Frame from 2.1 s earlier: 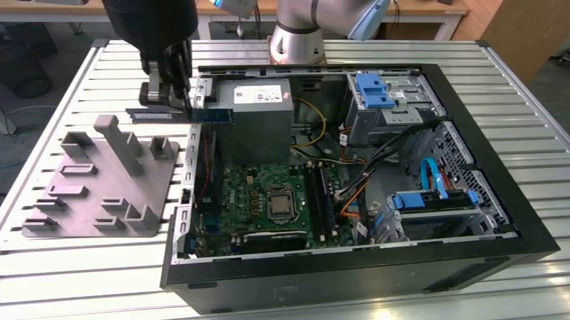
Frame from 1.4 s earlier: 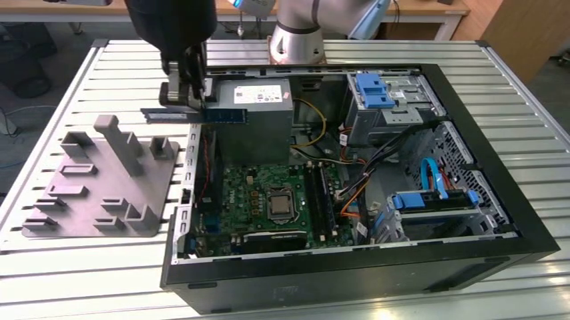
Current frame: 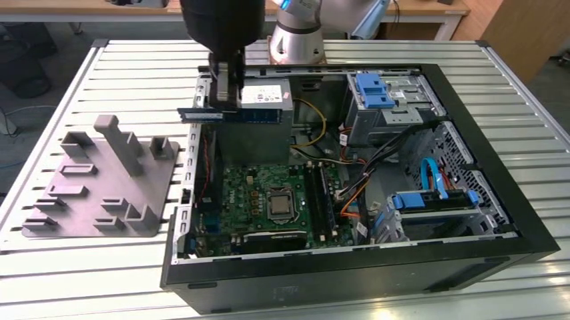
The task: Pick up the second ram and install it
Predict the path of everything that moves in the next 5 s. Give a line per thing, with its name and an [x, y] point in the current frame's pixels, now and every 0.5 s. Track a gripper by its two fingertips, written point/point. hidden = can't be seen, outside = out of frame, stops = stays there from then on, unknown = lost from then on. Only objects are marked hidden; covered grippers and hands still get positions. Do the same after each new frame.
blue RAM stick: [230, 116] [244, 116] [257, 116] [271, 116] [281, 116] [292, 116] [305, 117] [313, 118] [317, 120] [318, 120] [318, 126]
gripper: [233, 122]/[233, 124] [246, 121]/[246, 123] [260, 121]/[260, 123] [273, 120]/[273, 123] [285, 120]/[285, 122] [297, 120]/[297, 122] [309, 120]/[309, 123] [317, 121]/[317, 123] [321, 123]/[321, 125] stops

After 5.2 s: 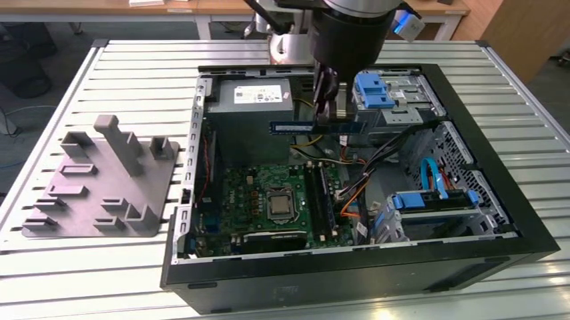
blue RAM stick: [318, 128] [317, 134] [316, 138] [315, 142] [315, 144] [315, 147] [315, 149] [314, 152] [313, 154] [313, 158] [313, 161]
gripper: [321, 130]/[321, 132] [321, 137]/[321, 139] [320, 141]/[320, 144] [320, 145]/[320, 147] [319, 148]/[320, 150] [319, 150]/[320, 152] [319, 153]/[319, 155] [319, 155]/[319, 157] [319, 157]/[319, 159] [319, 161]/[319, 163] [318, 165]/[319, 167]

